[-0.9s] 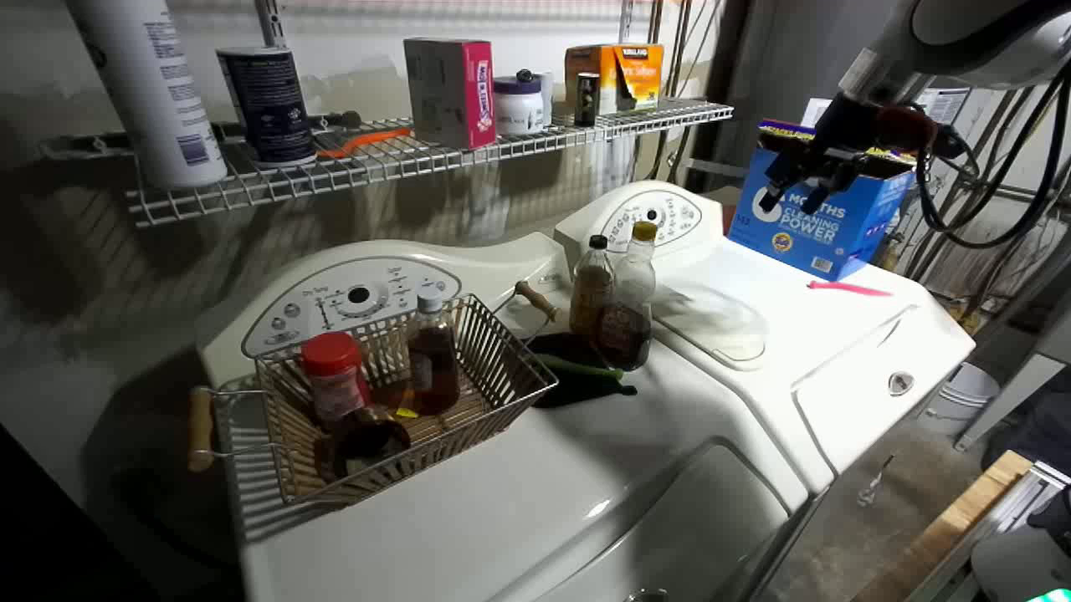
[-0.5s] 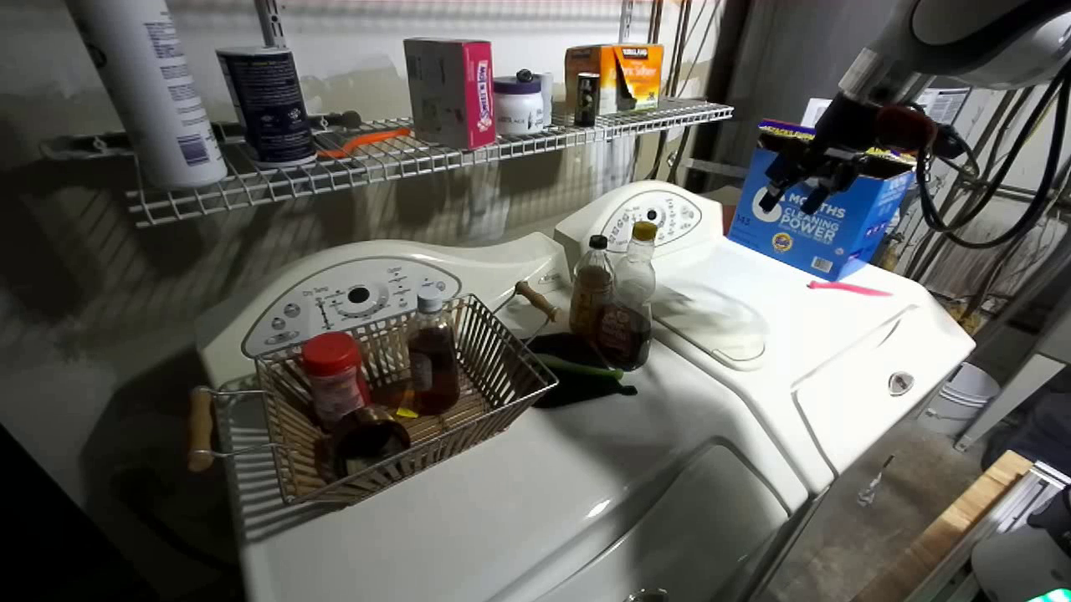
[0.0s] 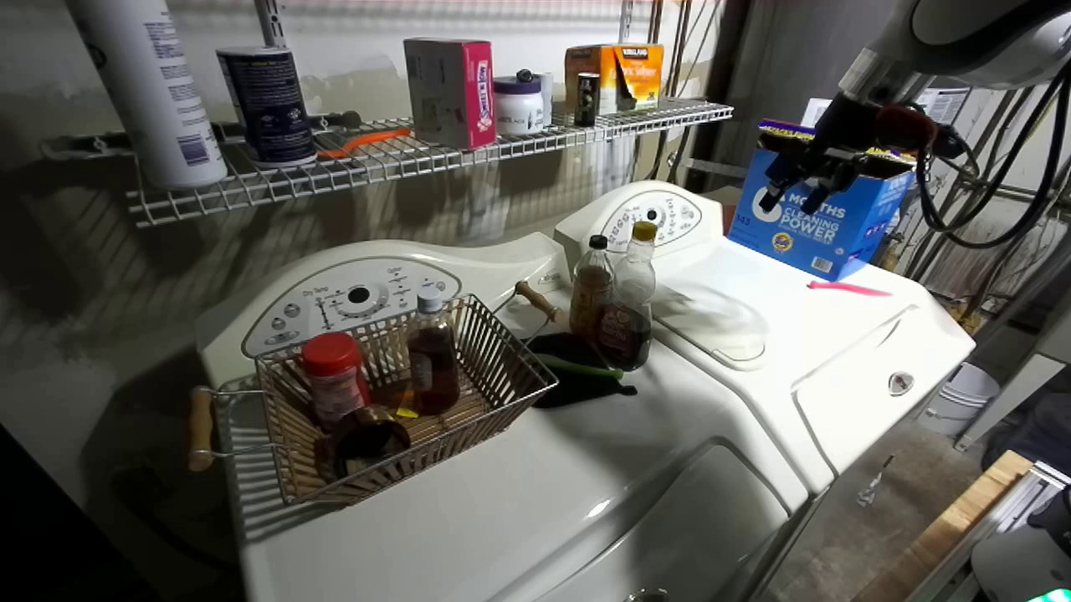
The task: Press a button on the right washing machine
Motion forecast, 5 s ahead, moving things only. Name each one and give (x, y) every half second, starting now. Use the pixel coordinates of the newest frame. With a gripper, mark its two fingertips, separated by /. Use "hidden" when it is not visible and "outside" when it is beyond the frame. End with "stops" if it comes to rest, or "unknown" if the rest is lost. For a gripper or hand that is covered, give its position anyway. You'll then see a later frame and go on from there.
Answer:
gripper: (805, 211)/(766, 207) (787, 197)/(752, 197) (758, 194)/(728, 200) (733, 199)/(712, 204) (708, 202)/(701, 203) (696, 203)/(696, 203) (695, 202)/(695, 202) (685, 206)/(685, 206) (682, 209)/(681, 209) stops

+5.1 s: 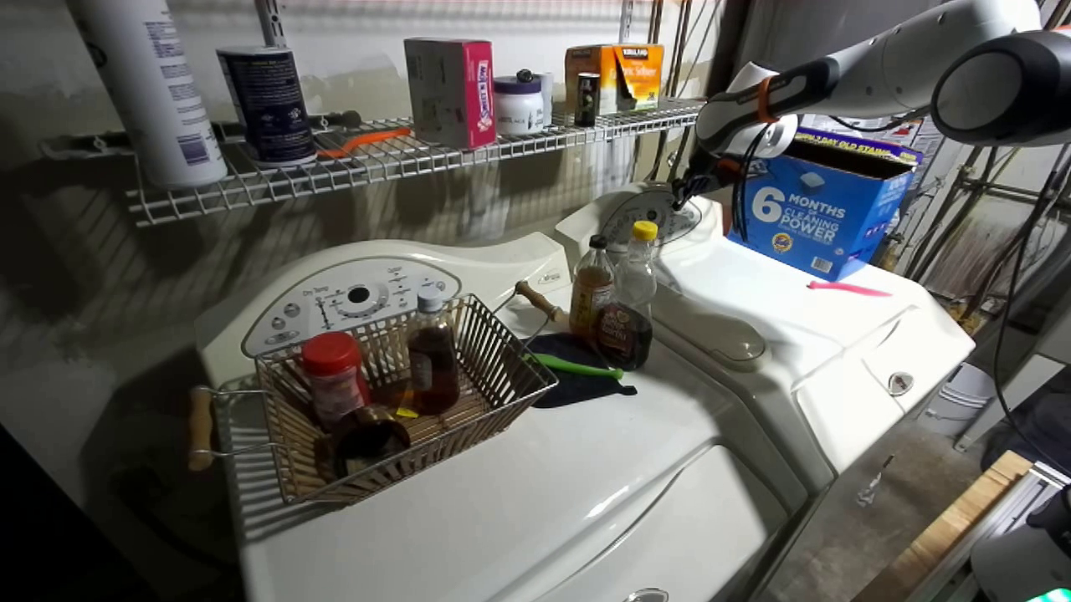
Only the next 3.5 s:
gripper: (676, 208)/(676, 208) (676, 208)/(676, 208) (676, 208)/(675, 208) (675, 208)/(675, 208) (689, 207)/(681, 209) (722, 200)/(707, 207) (751, 190)/(730, 195) (774, 182)/(749, 185)

